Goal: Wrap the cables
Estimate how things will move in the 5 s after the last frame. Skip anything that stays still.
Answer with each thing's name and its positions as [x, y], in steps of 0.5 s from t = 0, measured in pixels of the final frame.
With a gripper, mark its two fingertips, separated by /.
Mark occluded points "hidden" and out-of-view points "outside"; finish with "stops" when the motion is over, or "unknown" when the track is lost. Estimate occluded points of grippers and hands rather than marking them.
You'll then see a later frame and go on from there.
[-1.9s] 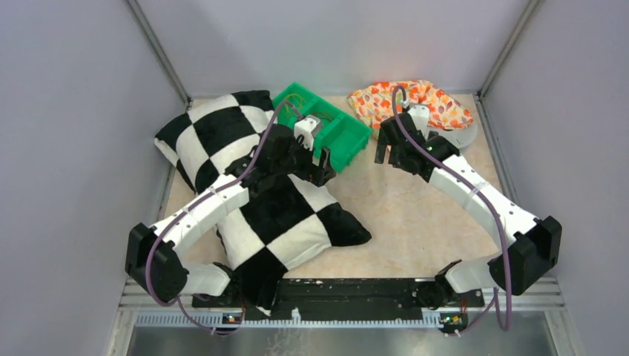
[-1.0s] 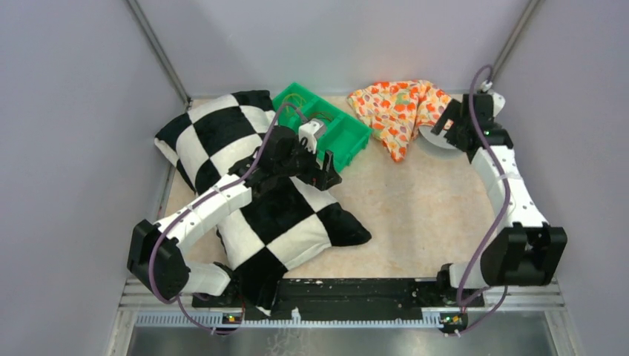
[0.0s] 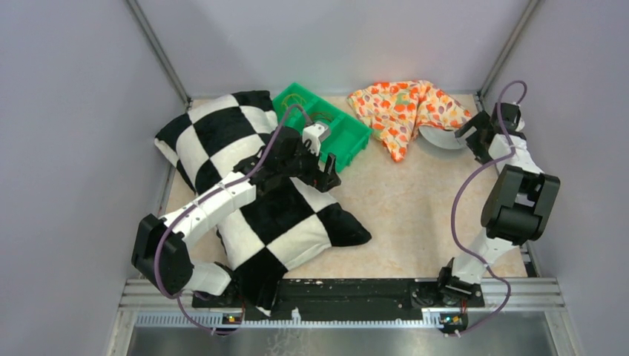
grey plastic spool: [446, 131] [443, 136] [453, 134] [463, 133] [474, 131] [429, 172] [426, 177] [413, 172] [410, 177] stops
robot's left gripper: [320, 169]/[340, 182] [318, 169]/[338, 183] [315, 168]/[335, 181] [315, 169]/[335, 182] [309, 167]/[330, 181] [308, 171]/[329, 184] [306, 173]/[327, 186] [301, 172]/[324, 182] [292, 131]/[318, 136] [300, 111]/[318, 112] [302, 122]/[315, 120]
robot's right gripper: [457, 137]/[475, 157] [453, 128]/[464, 150] [450, 136]/[452, 146] [469, 133]/[469, 133] [480, 135]/[480, 135] [431, 157]/[432, 158] [427, 158]/[428, 158] [433, 165]/[434, 165] [432, 179]/[445, 196] [453, 159]/[472, 177] [454, 173]/[475, 190]

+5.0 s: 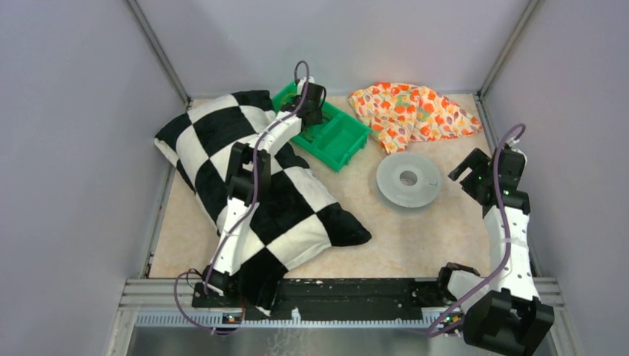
thin red cable: [316, 124] [314, 121] [313, 120] [326, 105] [342, 89] [360, 124] [363, 123] [396, 147] [422, 148] [399, 153] [388, 159]
robot's left gripper: [302, 122]/[314, 120] [298, 128]/[308, 126] [303, 129]/[304, 129] [306, 106]/[306, 106] [322, 84]/[322, 84] [347, 118]/[347, 118] [352, 119]/[352, 119] [336, 122]/[347, 120] [296, 102]/[310, 100] [346, 125]/[355, 138] [386, 155]/[393, 183]
robot's right gripper: [453, 173]/[474, 191] [450, 173]/[470, 190] [448, 173]/[468, 190] [447, 172]/[468, 188] [436, 162]/[456, 177] [390, 138]/[403, 144] [369, 147]/[381, 151] [395, 135]/[396, 136] [436, 125]/[437, 125] [426, 96]/[427, 96] [397, 143]/[398, 143]

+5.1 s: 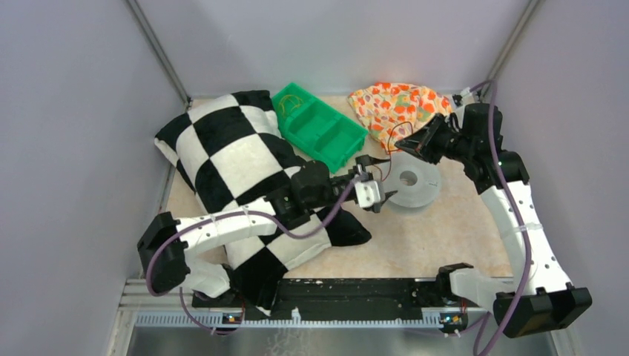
thin red cable: [388, 159] [384, 165] [383, 166] [383, 166] [383, 166] [383, 166] [383, 167] [371, 180] [358, 175] stops
robot's left gripper: [390, 160]/[396, 189] [385, 142]/[395, 161] [390, 143]/[397, 155] [393, 147]/[397, 155] [392, 148]/[396, 156] [394, 148]/[397, 153] [397, 150]/[398, 152] [384, 134]/[384, 134] [351, 131]/[351, 131] [351, 143]/[351, 143] [349, 141]/[349, 141]
robot's right gripper: [397, 143]/[397, 144] [396, 145]/[396, 145] [397, 145]/[397, 145] [397, 145]/[397, 145] [397, 145]/[398, 145] [398, 145]/[398, 145] [398, 145]/[398, 145] [400, 139]/[417, 154] [431, 152]/[459, 167] [414, 189]/[430, 209] [416, 189]/[417, 191]

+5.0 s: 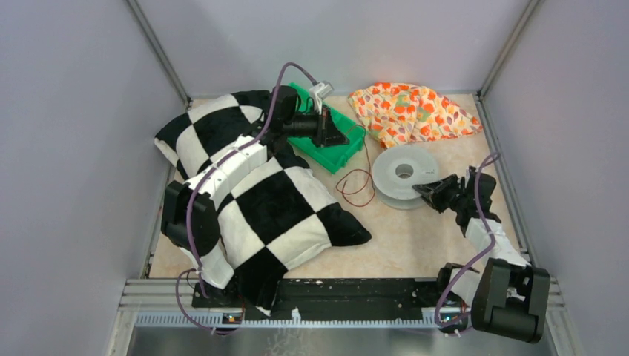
grey plastic spool: [405, 177] [423, 171] [410, 177] [407, 174] [395, 169] [391, 169] [393, 169] [393, 172] [392, 171] [392, 167] [397, 178]
robot's left gripper: [349, 141]/[349, 141] [334, 132]/[334, 132] [345, 156]/[345, 156] [357, 182]/[357, 182] [367, 192]/[367, 192] [372, 177]/[372, 177] [368, 177]/[368, 177] stops
robot's right gripper: [416, 188]/[417, 190] [435, 163]/[436, 163] [408, 171]/[408, 171] [404, 163]/[405, 163] [393, 155]/[393, 155] [384, 159]/[385, 159] [380, 167]/[380, 168] [374, 168]/[378, 174] [372, 159]/[381, 171] [368, 152]/[378, 163] [372, 132]/[382, 143]

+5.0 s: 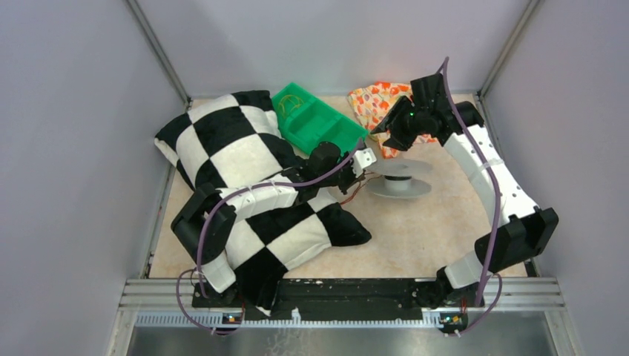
grey plastic spool: [398, 179] [402, 200] [390, 197] [399, 199] [403, 204] [404, 194] [433, 184] [424, 181] [408, 174] [394, 181] [390, 181]
thin red cable: [355, 188] [356, 188] [355, 188] [356, 188] [356, 188] [356, 188] [357, 191] [363, 199] [364, 199] [360, 196] [356, 195]
robot's left gripper: [364, 178]/[364, 178] [368, 183]/[368, 183] [368, 184]/[368, 184] [367, 186]/[367, 186] [366, 185]/[366, 185] [366, 185]/[366, 185] [368, 184]/[368, 184] [367, 204]/[367, 204] [382, 185]/[382, 185] [368, 186]/[368, 186] [364, 185]/[364, 185]
robot's right gripper: [374, 132]/[384, 142] [418, 169]/[430, 176] [410, 201]/[422, 206] [408, 197]/[431, 208] [421, 204]/[440, 224] [420, 191]/[420, 191] [434, 170]/[435, 170] [426, 161]/[427, 161] [405, 159]/[405, 160] [400, 167]/[400, 168] [396, 167]/[397, 167]

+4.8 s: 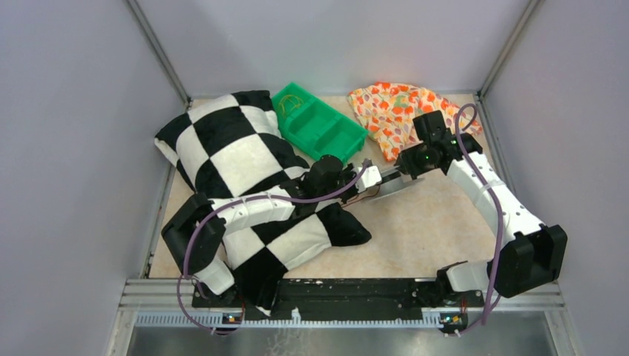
grey plastic spool: [391, 180] [387, 181] [385, 181] [382, 181] [379, 179] [379, 179] [377, 183] [372, 184] stops
thin red cable: [358, 195] [353, 195] hidden hidden hidden hidden hidden [343, 195] stops
robot's left gripper: [365, 184]/[365, 184] [362, 185]/[362, 185] [356, 183]/[356, 183] [355, 183]/[356, 184] [353, 179]/[356, 186] [352, 178]/[357, 189] [362, 174]/[366, 191] [342, 169]/[350, 188] [336, 171]/[346, 191] [339, 173]/[350, 193] [339, 176]/[350, 193]
robot's right gripper: [397, 167]/[397, 167] [393, 168]/[394, 169] [392, 166]/[392, 167] [387, 167]/[387, 168] [385, 166]/[385, 166] [389, 166]/[389, 166] [388, 169]/[388, 170] stops

